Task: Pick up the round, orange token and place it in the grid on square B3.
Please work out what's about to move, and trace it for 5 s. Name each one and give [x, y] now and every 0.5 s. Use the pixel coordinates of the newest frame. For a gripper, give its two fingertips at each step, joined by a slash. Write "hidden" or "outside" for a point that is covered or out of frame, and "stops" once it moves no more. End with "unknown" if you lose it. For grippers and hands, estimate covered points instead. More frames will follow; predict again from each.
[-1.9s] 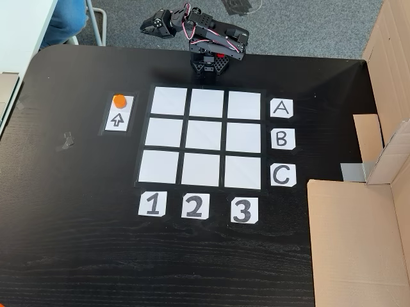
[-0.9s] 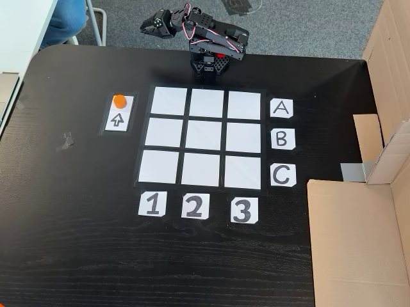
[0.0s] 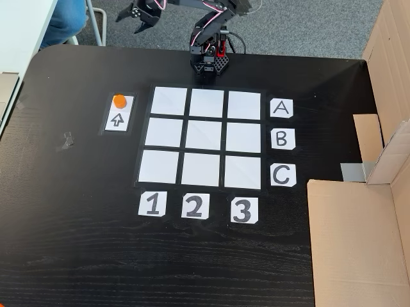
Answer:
round orange token: [119, 101] [119, 101] [119, 101] [119, 101] [119, 101] [119, 101] [119, 101] [116, 95] [113, 89] [123, 84] [157, 90]
gripper: [134, 31]/[121, 24] [129, 40]/[99, 35] [125, 61]/[94, 64] [126, 77]/[96, 85] [128, 90]/[99, 100] [128, 96]/[99, 106] [127, 100]/[99, 109] [126, 103]/[119, 105] [119, 94]/[112, 96] [127, 85]/[122, 88] [160, 91]/[157, 95]

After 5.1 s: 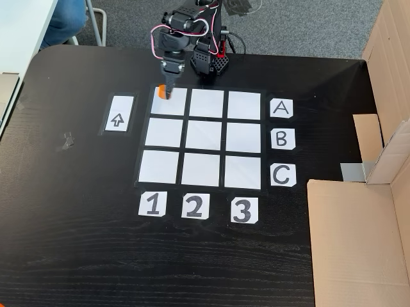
round orange token: [165, 91] [210, 102] [236, 120] [243, 132] stops
gripper: [170, 94]/[169, 98] [225, 98]/[228, 102] [239, 118]/[241, 123] [246, 130]/[248, 136] [246, 131]/[251, 143] [242, 126]/[251, 147] [211, 113]/[208, 124] [137, 59]/[124, 49] [145, 43]/[145, 43] stops

